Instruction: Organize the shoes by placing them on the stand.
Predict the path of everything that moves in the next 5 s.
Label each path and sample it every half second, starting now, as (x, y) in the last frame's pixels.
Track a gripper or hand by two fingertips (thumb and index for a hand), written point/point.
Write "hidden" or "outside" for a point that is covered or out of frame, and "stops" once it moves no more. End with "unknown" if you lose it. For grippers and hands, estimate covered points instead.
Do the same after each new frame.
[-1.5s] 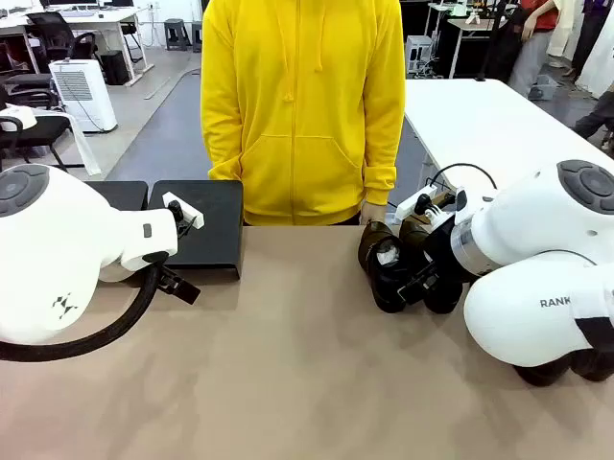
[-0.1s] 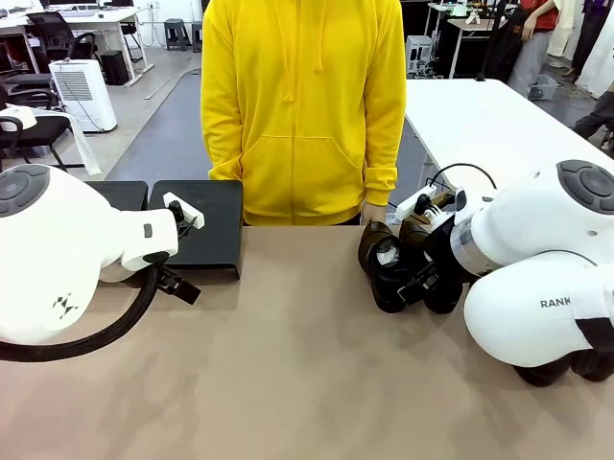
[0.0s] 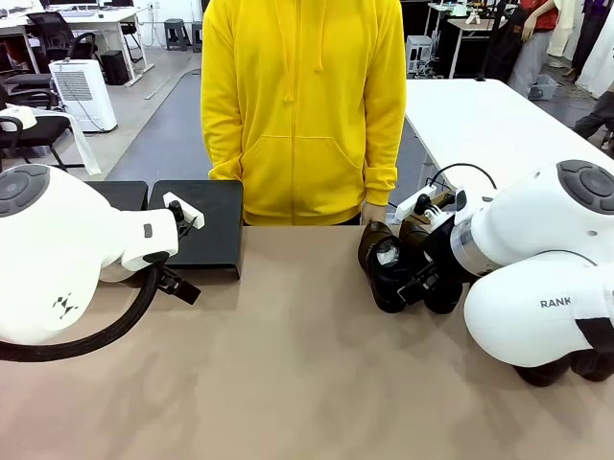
black leather shoe: (386, 266) (386, 266) (386, 266) (386, 266) (384, 265) (349, 182) (332, 144) (333, 138) (341, 137) (332, 133) (334, 125)
brown wooden shoe brush: hidden hidden hidden hidden hidden hidden hidden (264, 168) (321, 120) (320, 114) (314, 108)
hand on the left: outside outside outside outside outside outside outside (270, 159)/(266, 176) (332, 102)/(319, 125) (336, 98)/(320, 120) (334, 92)/(317, 112)
hand on the right: (363, 225)/(373, 234) (365, 224)/(375, 233) (366, 223)/(377, 232) (374, 212)/(404, 222) (363, 245)/(405, 252) (340, 157)/(360, 183) (323, 125)/(337, 154) (330, 120)/(339, 153) (362, 126)/(343, 160) (356, 121)/(334, 158) (361, 117)/(331, 149)
robot's left gripper: (194, 295)/(160, 272) (161, 274)/(129, 251) (88, 249)/(69, 238) (66, 234)/(51, 231) stops
robot's right gripper: (436, 268)/(404, 293) (465, 247)/(436, 269) (575, 242)/(559, 258) (606, 242)/(591, 254) (606, 243)/(590, 255) (606, 244)/(590, 256) (607, 244)/(590, 256) (581, 271)/(551, 284) (575, 275)/(542, 289) (575, 302)/(536, 315) (573, 300)/(544, 305)

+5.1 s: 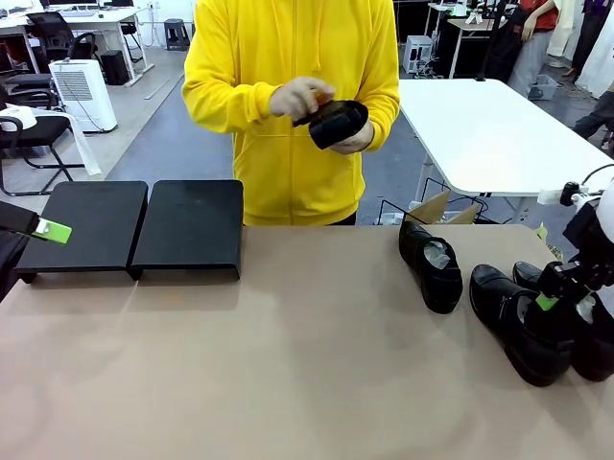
black leather shoe: (335, 124) (335, 124) (334, 118) (331, 110) (326, 121) (326, 144) (330, 150) (333, 156) (332, 160) stops
black leather shoe: (521, 325) (521, 325) (521, 325) (521, 325) (519, 326) (523, 298) (542, 261) (518, 264) (352, 326) (312, 356) (308, 379)
brown wooden shoe brush: (313, 107) (312, 109) (312, 103) (314, 93) (304, 113) (308, 137) (314, 149) (316, 146) (328, 140) (328, 137) (338, 144)
hand on the left: (334, 90)/(316, 110) (330, 93)/(312, 113) (329, 87)/(313, 108) (329, 76)/(318, 98) (312, 98)/(316, 115) (315, 120)/(323, 139) (321, 132)/(331, 152) (324, 128)/(335, 148) (335, 124)/(343, 141) (335, 119)/(342, 131) (348, 129)/(358, 147)
hand on the right: (363, 116)/(331, 147) (363, 115)/(334, 147) (360, 113)/(337, 141) (353, 110)/(341, 132) (342, 120)/(342, 143) (346, 122)/(348, 153) (341, 124)/(343, 157) (344, 125)/(348, 161) (348, 125)/(353, 164) stops
robot's right gripper: (572, 300)/(542, 305) (565, 311)/(534, 314) (561, 327)/(531, 329) (551, 337)/(531, 339) (546, 337)/(543, 338) (553, 308)/(550, 308) (575, 277)/(572, 278) (541, 279)/(538, 280) (388, 333)/(386, 334) (336, 373)/(334, 373) (332, 391)/(325, 391)

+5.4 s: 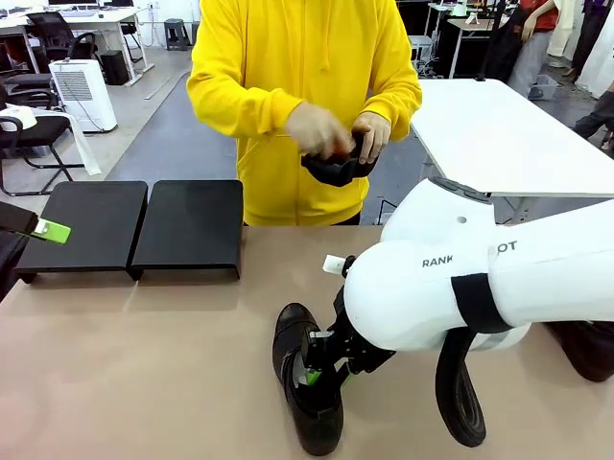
black leather shoe: (339, 161) (346, 123) (364, 117) (367, 117) (371, 118) (374, 118) (367, 124) (374, 128) (382, 124) (382, 120) (378, 115)
brown wooden shoe brush: (336, 146) (318, 122) (327, 112) (330, 106) (333, 100) (335, 102) (336, 105) (331, 120) (334, 116) (341, 107) (346, 99)
hand on the left: (345, 133)/(351, 149) (324, 109)/(325, 129) (338, 105)/(331, 127) (341, 95)/(333, 117) (345, 85)/(334, 107) (348, 85)/(337, 105) (357, 85)/(340, 104) (355, 105)/(338, 120) (351, 101)/(336, 118) (356, 89)/(342, 109) (357, 84)/(346, 107)
hand on the right: (353, 128)/(362, 162) (363, 108)/(358, 147) (380, 103)/(359, 145) (361, 114)/(356, 137) (342, 124)/(354, 129) (350, 122)/(363, 132) (374, 100)/(380, 147) (375, 104)/(403, 140) (378, 101)/(398, 146) (375, 102)/(396, 149) (355, 120)/(379, 143)
robot's left gripper: (64, 235)/(49, 230) (64, 235)/(49, 230) (64, 235)/(49, 230) (64, 235)/(49, 231) (108, 259)/(95, 264) (169, 301)/(138, 307) (199, 322)/(159, 320) (356, 392)/(283, 375) (366, 365)/(300, 365) (385, 373)/(319, 375) (368, 350)/(308, 364)
robot's right gripper: (337, 383)/(309, 380) (351, 375)/(300, 369) (352, 378)/(300, 372) (359, 367)/(308, 363) (490, 308)/(432, 292) (544, 316)/(485, 285) (582, 318)/(517, 288) outside/(581, 284) outside/(568, 286) stops

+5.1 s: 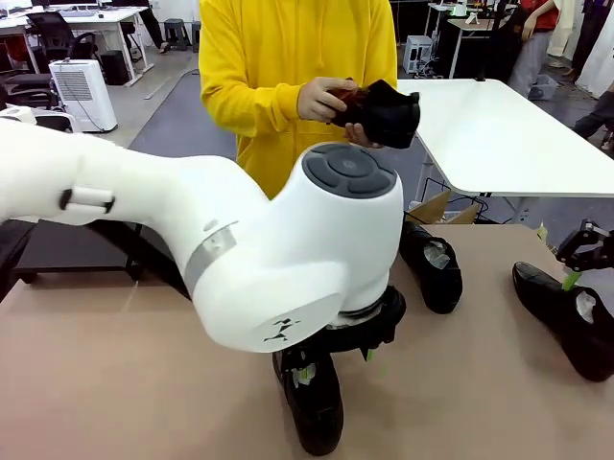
black leather shoe: (378, 114) (376, 108) (387, 110) (389, 115) (381, 123) (376, 128) (385, 134) (393, 125) (382, 114) (392, 139) (368, 151)
black leather shoe: (308, 379) (308, 379) (308, 379) (309, 378) (312, 377) (277, 340) (194, 254) (177, 215) (166, 194) (164, 184) (171, 199)
brown wooden shoe brush: (346, 99) (345, 103) (337, 102) (334, 105) (336, 111) (349, 110) (352, 120) (336, 127) (350, 120) (303, 135) (272, 142)
hand on the left: (356, 85)/(345, 108) (356, 93)/(347, 117) (347, 94)/(338, 115) (347, 94)/(336, 113) (354, 93)/(340, 112) (376, 92)/(359, 107) (374, 102)/(357, 120) (349, 109)/(340, 131) (359, 105)/(363, 123) (307, 122)/(310, 142) (274, 129)/(279, 150)
hand on the right: (349, 126)/(373, 142) (364, 110)/(355, 132) (380, 105)/(384, 139) (386, 102)/(402, 144) (386, 100)/(406, 145) (382, 102)/(403, 143) (389, 108)/(414, 151) (393, 106)/(413, 153) (376, 108)/(375, 145) (381, 117)/(389, 162) (366, 121)/(380, 164)
robot's left gripper: (366, 353)/(308, 368) (374, 368)/(321, 382) (372, 375)/(326, 386) (358, 379)/(336, 384) (342, 381)/(340, 382) (307, 348)/(304, 348) (214, 255)/(211, 255) (198, 229)/(196, 229) (182, 200)/(180, 199) (173, 188)/(171, 187) (181, 207)/(179, 207)

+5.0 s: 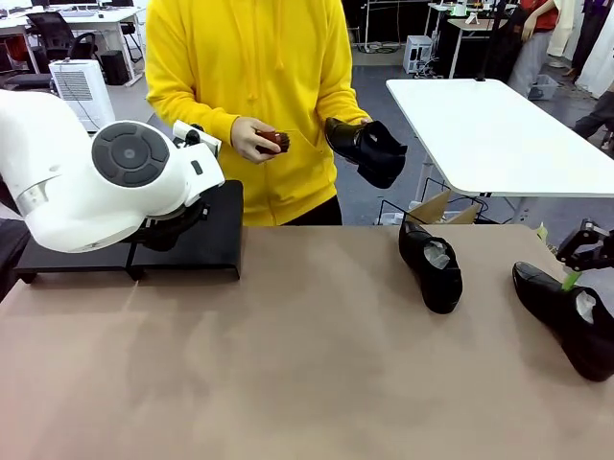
black leather shoe: (368, 151) (361, 160) (372, 245) (379, 267) stops
black leather shoe: (431, 266) (431, 266) (431, 266) (431, 266) (431, 266) (431, 266) (431, 266) (431, 266) (431, 265) (411, 213) (376, 144)
black leather shoe: (171, 199) (168, 210) (170, 215) stops
brown wooden shoe brush: (272, 142) (269, 149) (285, 154) (287, 158) (287, 159) (274, 159) (269, 158) (283, 156) (287, 156) (283, 159) (281, 159)
hand on the left: (274, 129)/(279, 150) (271, 137)/(276, 157) (289, 142)/(290, 163) (292, 146)/(291, 168) (291, 146)/(291, 169) (278, 146)/(281, 168) (273, 145)/(277, 166) (287, 144)/(289, 165) (290, 144)/(291, 166) (286, 147)/(287, 169) (284, 148)/(288, 169)
hand on the right: (366, 121)/(380, 164) (350, 134)/(380, 153) (361, 218)/(396, 241) (370, 240)/(401, 255) (373, 228)/(399, 238) (360, 209)/(373, 214) (350, 212)/(363, 219) (387, 225)/(423, 239) (408, 242)/(459, 253) (397, 194)/(418, 216) (370, 132)/(363, 171)
robot's left gripper: (181, 207)/(179, 207) (174, 215)/(172, 215) (180, 220)/(175, 218) (186, 221)/(159, 212) (196, 196)/(150, 188) (196, 212)/(146, 205) stops
robot's right gripper: outside/(568, 286) outside/(568, 286) outside/(568, 286) outside/(568, 286) outside/(576, 292) outside/(599, 325) outside/(600, 323) outside/(600, 323) outside/(601, 329) outside/(601, 325) outside/(567, 316)

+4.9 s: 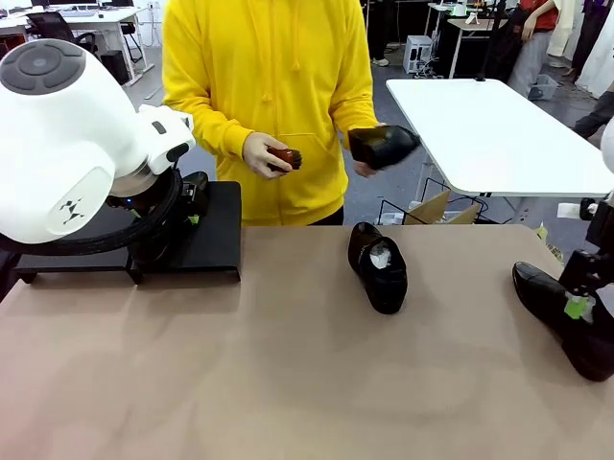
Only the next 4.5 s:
black leather shoe: (383, 147) (348, 135) (338, 132) (336, 129) (335, 127) (341, 125) (339, 124) (331, 124) (333, 108) (340, 108)
brown wooden shoe brush: (284, 159) (268, 161) (289, 114) (322, 112) (315, 116) (318, 112) (319, 109) (310, 111) (313, 98) (318, 98)
hand on the left: (287, 148)/(291, 169) (271, 149)/(275, 171) (295, 105)/(290, 126) (337, 93)/(324, 114) (329, 98)/(315, 119) (334, 93)/(321, 114) (334, 92)/(321, 112) (323, 94)/(310, 115) (325, 85)/(312, 106) (332, 80)/(318, 101)
hand on the right: (380, 126)/(366, 174) (328, 156)/(351, 158) (358, 128)/(341, 156) (365, 118)/(347, 153) (367, 116)/(346, 149) (371, 117)/(348, 149) (369, 117)/(348, 147) (362, 118)/(344, 144) (347, 126)/(334, 141) (348, 129)/(333, 138)
robot's right gripper: outside/(573, 315) outside/(562, 315) (585, 327)/(532, 318) (585, 329)/(531, 320) (581, 322)/(527, 313) (591, 314)/(537, 312) (584, 316)/(535, 320) (580, 319)/(533, 322) (569, 325)/(535, 327) (560, 330)/(549, 331)

